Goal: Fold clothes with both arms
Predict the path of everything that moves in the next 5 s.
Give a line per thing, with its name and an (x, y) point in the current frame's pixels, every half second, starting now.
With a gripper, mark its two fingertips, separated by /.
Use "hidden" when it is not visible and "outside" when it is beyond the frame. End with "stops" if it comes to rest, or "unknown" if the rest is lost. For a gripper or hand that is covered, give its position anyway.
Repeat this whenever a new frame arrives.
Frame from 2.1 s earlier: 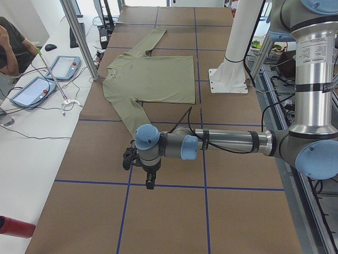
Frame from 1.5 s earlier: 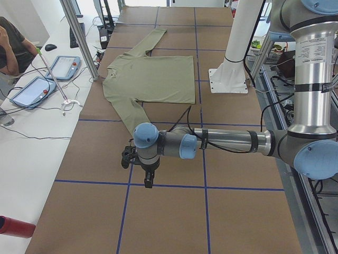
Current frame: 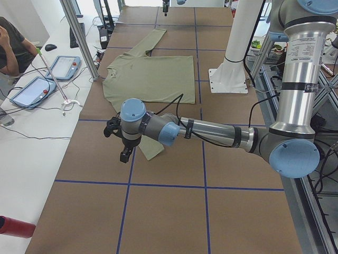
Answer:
robot's right gripper: (166, 17)/(165, 13) (162, 24)/(161, 20) (161, 27)/(160, 23) (162, 30)/(161, 26) (163, 31)/(162, 27) (163, 31)/(162, 27) (163, 31)/(162, 29) (162, 31)/(162, 30) (161, 30)/(161, 30) (155, 28)/(155, 28) (143, 32)/(143, 32)

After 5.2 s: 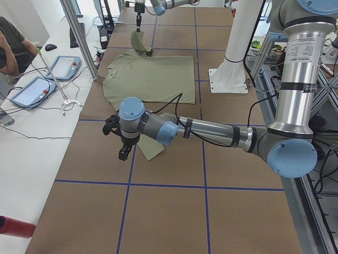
robot's left gripper: (125, 158)/(134, 142) (125, 158)/(134, 142) (126, 160)/(134, 144) (126, 162)/(135, 146) (126, 163)/(135, 147) (125, 162)/(133, 146) (122, 163)/(129, 147) (131, 160)/(134, 145) (148, 154)/(146, 140) (154, 157)/(150, 144) (155, 161)/(151, 148)
robot's right gripper: (139, 33)/(139, 33) (128, 38)/(128, 38) (133, 60)/(133, 60) (141, 74)/(141, 74) (137, 82)/(137, 82) (134, 84)/(133, 79) (136, 83)/(135, 77) (142, 67)/(143, 60) (144, 50)/(146, 43) (150, 40)/(151, 34) (151, 39)/(152, 33)

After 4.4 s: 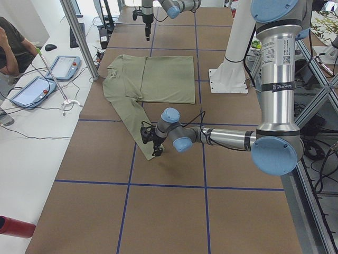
olive green long-sleeve shirt: (145, 88) (145, 88) (145, 88) (145, 88) (145, 88) (145, 88) (145, 88) (145, 87) (146, 85) (146, 83) (147, 81)
robot's left gripper: (153, 155)/(150, 142) (154, 161)/(151, 148) (155, 161)/(152, 148) (156, 160)/(152, 148) (157, 159)/(153, 149) (157, 157)/(154, 148) (156, 152)/(155, 151) (156, 140)/(156, 139) (149, 114)/(149, 113) (135, 86)/(135, 86) (127, 52)/(127, 52)
robot's right gripper: (149, 41)/(150, 35) (151, 39)/(152, 33) (151, 39)/(152, 33) (151, 39)/(152, 33) (151, 39)/(152, 33) (151, 39)/(152, 33) (151, 39)/(152, 33) (151, 38)/(152, 32) (152, 33)/(152, 27) (155, 26)/(155, 20) (159, 24)/(159, 19)

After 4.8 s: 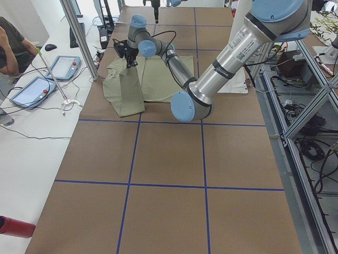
robot's left gripper: (128, 68)/(128, 68) (131, 34)/(130, 34) (144, 35)/(144, 35) (150, 42)/(149, 42) (158, 45)/(156, 43) (160, 49)/(154, 40) (158, 58)/(153, 49) (162, 70)/(160, 59) (168, 75)/(167, 64) stops
robot's right gripper: (158, 24)/(157, 19) (161, 23)/(161, 18) (162, 22)/(162, 17) (161, 22)/(161, 18) (161, 22)/(161, 18) (161, 23)/(161, 18) (161, 25)/(161, 21) (165, 36)/(165, 32) (177, 48)/(179, 44) (186, 57)/(188, 52) (189, 59)/(190, 55)

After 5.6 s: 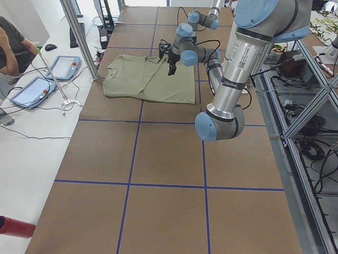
robot's left gripper: (169, 75)/(169, 64) (169, 75)/(169, 64) (170, 76)/(169, 64) (179, 84)/(178, 74) (191, 93)/(189, 84) (190, 102)/(187, 93) (190, 105)/(187, 97) (190, 106)/(187, 98) (191, 107)/(188, 98) (193, 106)/(191, 98) (193, 106)/(192, 100)

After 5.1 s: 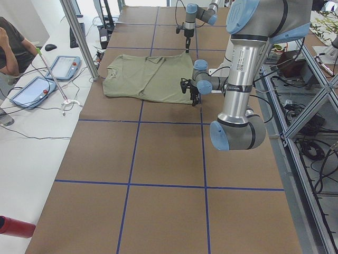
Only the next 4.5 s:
olive green long-sleeve shirt: (151, 78) (150, 78) (150, 77) (151, 76) (153, 75) (158, 76) (163, 77) (160, 77) (156, 77) (154, 77)
robot's left gripper: (193, 106)/(192, 100) (193, 104)/(192, 101) (193, 102)/(192, 100) (194, 98)/(193, 97) (201, 90)/(201, 89) (220, 81)/(220, 80) (216, 80)/(216, 79) (189, 80)/(189, 79) (164, 80)/(164, 79) (148, 85)/(148, 85)
robot's right gripper: (187, 53)/(187, 53) (187, 53)/(187, 53) (187, 53)/(187, 53) (187, 52)/(187, 52) (193, 45)/(193, 45) (204, 38)/(204, 38) (196, 37)/(196, 37) (175, 37)/(176, 37) (155, 36)/(155, 36) (144, 39)/(144, 39)

